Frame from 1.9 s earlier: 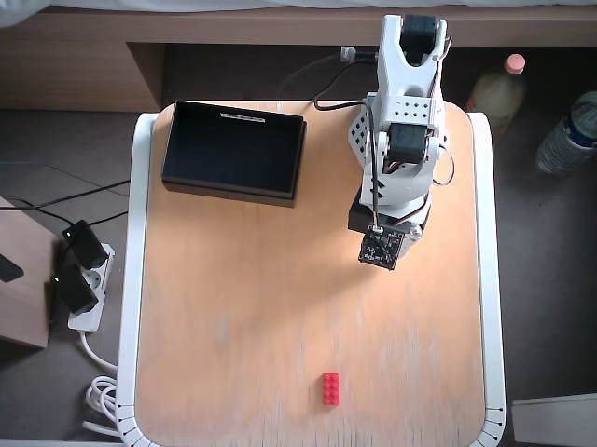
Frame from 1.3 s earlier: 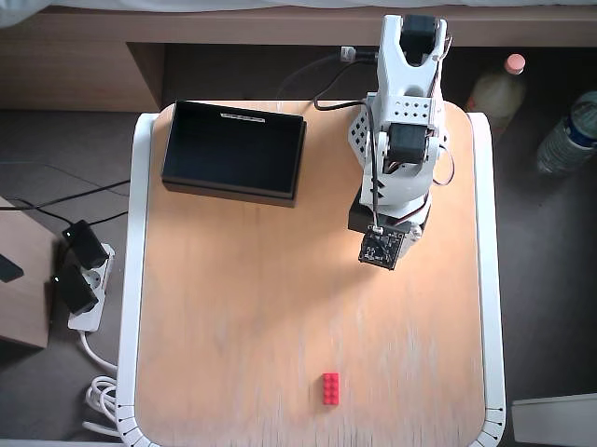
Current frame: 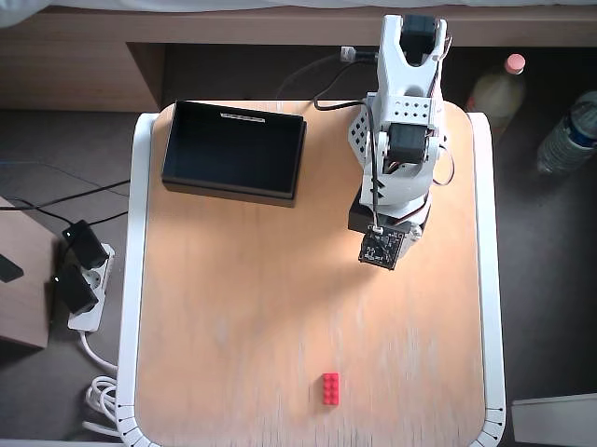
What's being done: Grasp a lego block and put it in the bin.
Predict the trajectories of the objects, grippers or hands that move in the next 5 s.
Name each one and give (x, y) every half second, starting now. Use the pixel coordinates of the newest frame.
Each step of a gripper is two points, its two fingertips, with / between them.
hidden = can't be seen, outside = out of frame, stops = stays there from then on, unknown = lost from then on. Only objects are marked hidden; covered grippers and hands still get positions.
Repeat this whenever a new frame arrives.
white robot gripper: (379, 254)/(388, 257) (378, 258)/(388, 260) (378, 262)/(388, 263) (377, 267)/(389, 267) (375, 272)/(394, 272) (354, 309)/(379, 312) (332, 352)/(359, 356) (324, 370)/(351, 375) (321, 378)/(349, 383) (319, 385)/(348, 390) (320, 385)/(345, 390)

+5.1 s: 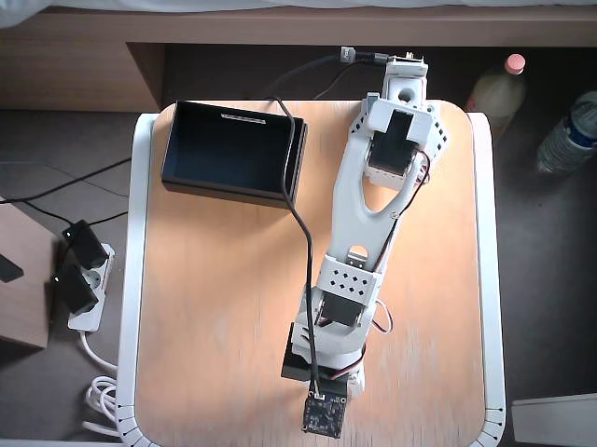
red lego block: hidden hidden hidden hidden (265, 292) (223, 197) (212, 154) (227, 149) (237, 151) (257, 172) (267, 182)
white robot gripper: (320, 386)/(344, 390) (321, 386)/(340, 389) (322, 386)/(339, 390) (300, 361)/(317, 368) (258, 289)/(270, 299) (219, 191)/(226, 205) (209, 147)/(213, 163) (224, 141)/(228, 157) (230, 140)/(234, 158) (223, 138)/(227, 169) (227, 170)/(232, 197)

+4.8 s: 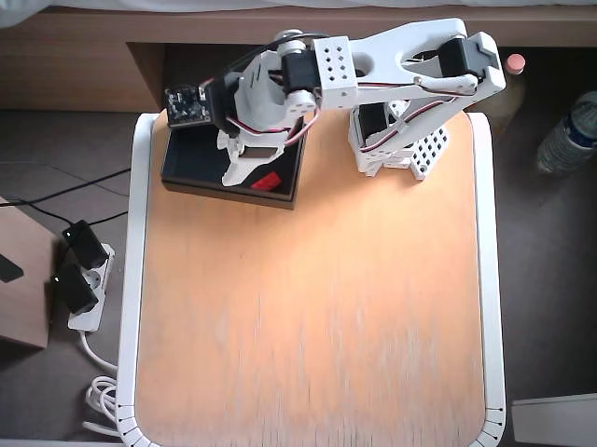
white robot gripper: (219, 147)/(224, 184) (242, 215)/(247, 223) (310, 254)/(319, 258) (356, 271)/(366, 272) (370, 272)/(380, 273) (374, 264)/(384, 266) (379, 254)/(388, 257) stops

